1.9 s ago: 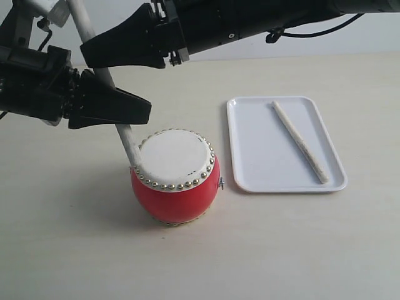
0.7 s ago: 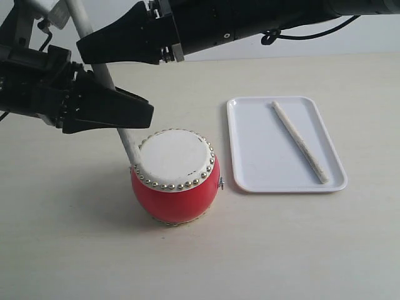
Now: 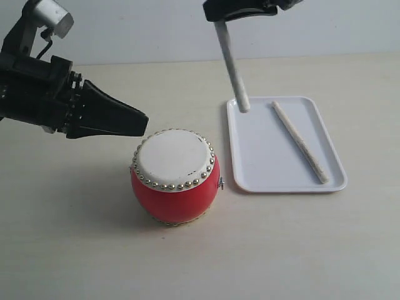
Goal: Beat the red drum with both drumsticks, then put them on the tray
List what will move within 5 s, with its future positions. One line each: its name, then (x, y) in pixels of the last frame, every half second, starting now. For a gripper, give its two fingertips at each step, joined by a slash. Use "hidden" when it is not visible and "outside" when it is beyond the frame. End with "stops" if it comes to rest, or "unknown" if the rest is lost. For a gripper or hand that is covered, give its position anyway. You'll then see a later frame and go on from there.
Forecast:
white drumstick: (226, 45) (268, 58) (295, 68) (293, 97) (277, 131) (270, 134) (264, 138) (262, 141) (263, 143) (260, 142) (259, 142)
robot's left gripper: (149, 122)/(153, 128) (103, 89)/(103, 89) (37, 92)/(38, 92) stops
robot's right gripper: (203, 16)/(211, 19) (243, 37)/(252, 38) (285, 51)/(295, 51) (280, 92)/(290, 93) (265, 130)/(274, 131) (260, 126)/(269, 127) (253, 132)/(262, 133) (251, 128)/(259, 129) (252, 134)/(261, 134) (250, 134)/(264, 135) (250, 103)/(267, 103)

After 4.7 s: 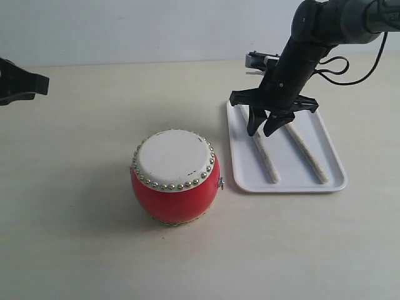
robot's left gripper: (37, 92)/(38, 92) (37, 93)/(38, 93) (37, 83)/(37, 84) (37, 79)/(37, 79) outside outside outside outside outside outside outside
robot's right gripper: (249, 134)/(266, 135) (252, 65)/(271, 63) (277, 28)/(277, 28) (288, 32)/(288, 32) stops

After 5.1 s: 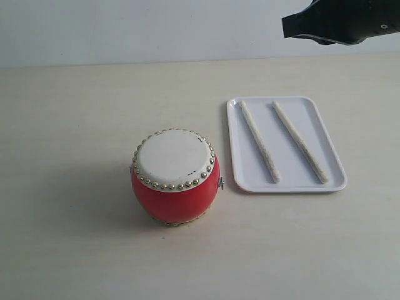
robot's right gripper: (288, 31)/(288, 31) (288, 31)/(288, 31) (288, 31)/(288, 31) (294, 27)/(294, 27) outside outside outside outside outside stops

